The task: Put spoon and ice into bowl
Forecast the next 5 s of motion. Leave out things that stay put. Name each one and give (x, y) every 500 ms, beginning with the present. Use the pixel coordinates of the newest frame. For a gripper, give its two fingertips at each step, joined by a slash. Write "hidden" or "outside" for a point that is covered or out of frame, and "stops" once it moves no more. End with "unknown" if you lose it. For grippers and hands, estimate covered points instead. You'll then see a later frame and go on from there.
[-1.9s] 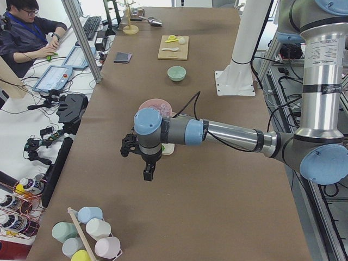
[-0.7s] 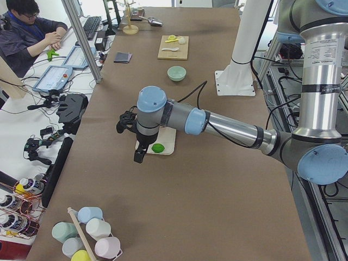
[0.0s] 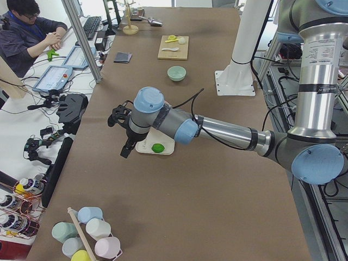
clear ice cube: hidden hidden hidden hidden (150, 114) (150, 114) (150, 114) (150, 113) (150, 111) (150, 109) (153, 103)
robot's left gripper: (126, 155)/(136, 139) (124, 156)/(135, 140) (127, 145)/(137, 129) (137, 128)/(143, 113) (145, 115)/(149, 102) (147, 112)/(151, 101) (148, 114)/(152, 105) (149, 114)/(152, 107) (149, 113)/(152, 107) (150, 111)/(151, 108) (150, 104)/(151, 101)
robot's right gripper: (176, 0)/outside outside (173, 0)/outside (172, 3)/outside (171, 11)/(171, 7) stops

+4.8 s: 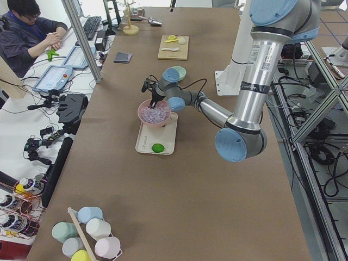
clear ice cube: (151, 108) (157, 93) (164, 79) (170, 75) (175, 75) stops
robot's left gripper: (150, 108)/(151, 105) (151, 92)/(152, 89) (162, 77)/(163, 74) (170, 74)/(170, 71) (173, 75)/(173, 72) (174, 74)/(174, 69) (173, 69)/(174, 61) (163, 72)/(165, 64) (144, 94)/(148, 86) (127, 138)/(135, 128) (122, 159)/(131, 147)
robot's right gripper: (171, 13)/(171, 9) (171, 13)/(171, 9) (171, 13)/(171, 9) (171, 13)/(171, 8) (171, 13)/(171, 8) (171, 13)/(171, 8) (171, 13)/(171, 9) (171, 14)/(171, 10) (168, 21)/(168, 16) (165, 37)/(166, 31) (165, 47)/(165, 40)

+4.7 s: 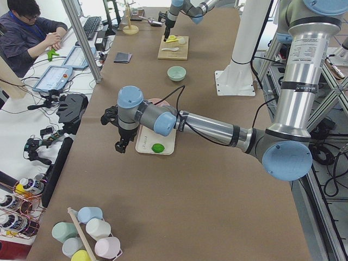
white spoon: (171, 49) (171, 49) (171, 49) (171, 49) (172, 49) (173, 54) (173, 59) (175, 63) (175, 67) (175, 70) (175, 72)
robot's left gripper: (123, 152)/(131, 141) (122, 161)/(133, 146) (123, 161)/(135, 147) stops
robot's right gripper: (165, 42)/(165, 36) (165, 49)/(165, 43) (165, 52)/(166, 47) (166, 52)/(166, 50) (166, 51)/(166, 50) (164, 53)/(165, 52) (166, 58)/(167, 57) (171, 63)/(172, 62) (170, 66)/(172, 65) (169, 67)/(171, 65) (164, 64)/(171, 59)

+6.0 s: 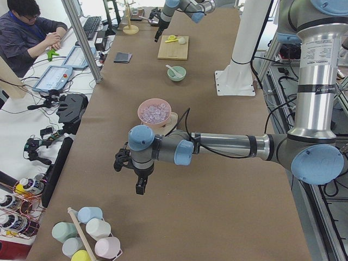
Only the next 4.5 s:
robot's left gripper: (142, 191)/(148, 172) (146, 179)/(148, 160) (147, 181)/(150, 162) (150, 187)/(152, 168) stops
robot's right gripper: (156, 42)/(160, 36) (158, 28)/(159, 21) (164, 17)/(163, 12) (170, 5)/(169, 1) (176, 1)/outside (178, 0)/outside (178, 3)/outside stops

